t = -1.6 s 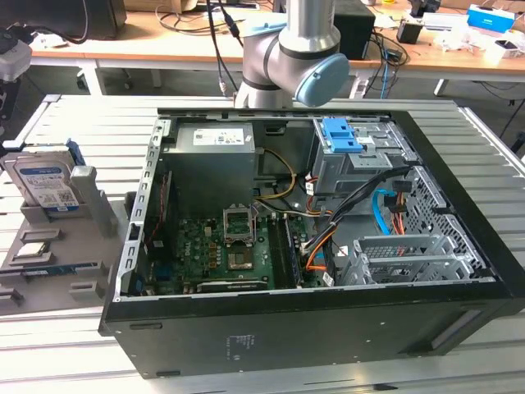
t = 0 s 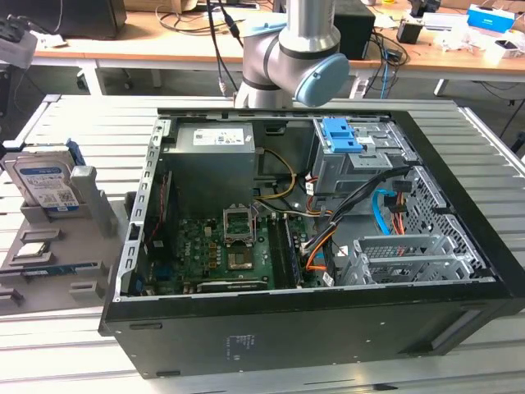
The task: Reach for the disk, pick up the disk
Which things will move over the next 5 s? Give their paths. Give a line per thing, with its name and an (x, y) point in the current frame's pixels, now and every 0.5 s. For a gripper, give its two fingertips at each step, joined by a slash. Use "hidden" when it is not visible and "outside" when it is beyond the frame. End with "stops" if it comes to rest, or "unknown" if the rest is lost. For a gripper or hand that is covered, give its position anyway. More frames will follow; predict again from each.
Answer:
black two-finger gripper: (0, 159)/(3, 152) (0, 159)/(3, 151) (0, 159)/(3, 151) (0, 159)/(4, 150) (0, 159)/(6, 146) (0, 158)/(8, 142) (1, 155)/(12, 138) (2, 152)/(18, 133) (6, 157)/(21, 138) (10, 162)/(25, 143) (14, 167)/(28, 148)

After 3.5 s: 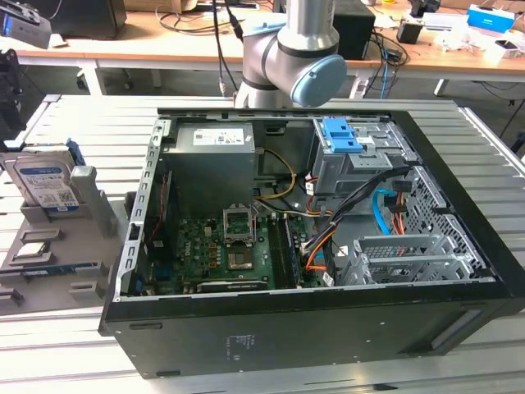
black two-finger gripper: (2, 152)/(18, 133) (6, 157)/(21, 138) (10, 162)/(25, 143) (14, 167)/(28, 148) (17, 171)/(31, 153) (19, 173)/(32, 156) (21, 173)/(31, 158) (22, 173)/(30, 161) stops

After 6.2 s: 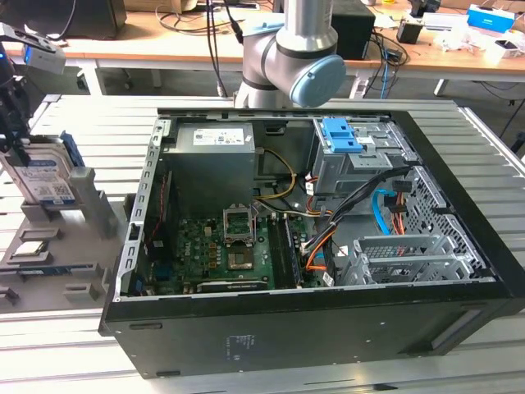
hard disk in blue caddy: (46, 174) (45, 171) (43, 168) (42, 164) (41, 160) (40, 157) (38, 153) (37, 150) (35, 146) (34, 141) (32, 135)
black two-finger gripper: (20, 166)/(25, 156) (18, 162)/(23, 152) (16, 159)/(21, 149) (15, 155)/(19, 145) (13, 151)/(18, 141) (11, 146)/(16, 137) (9, 142)/(14, 133) (8, 139)/(13, 130) (6, 135)/(11, 125) (3, 130)/(8, 120) (1, 122)/(6, 113)

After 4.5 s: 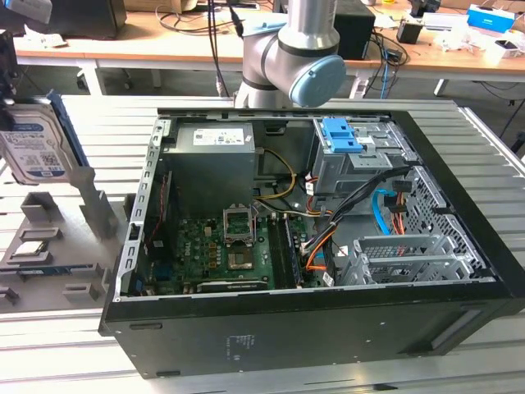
hard disk in blue caddy: (34, 141) (32, 135) (30, 129) (28, 124) (26, 118) (24, 113) (22, 107) (18, 99) (15, 91) (12, 82) (7, 69)
black two-finger gripper: (3, 130)/(8, 120) (1, 122)/(6, 113) (0, 115)/(3, 106) (0, 109)/(2, 101) outside outside outside outside outside outside outside

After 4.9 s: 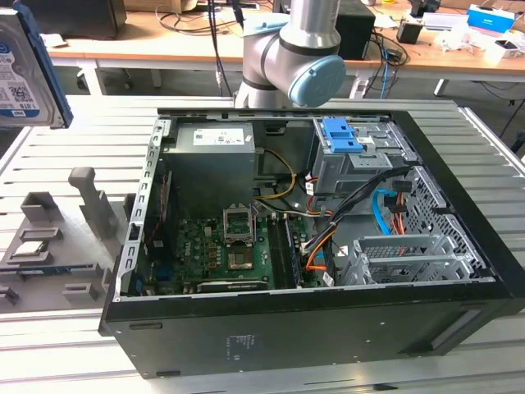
hard disk in blue caddy: (8, 71) (2, 57) (2, 56) (7, 55) (21, 54) (53, 54) (83, 54) (109, 54) (131, 54) (159, 54) (195, 54)
black two-finger gripper: outside outside outside outside outside outside (45, 32)/(52, 24) (74, 33)/(80, 25) (101, 33)/(106, 25) (132, 34)/(137, 26) (173, 34)/(176, 26)

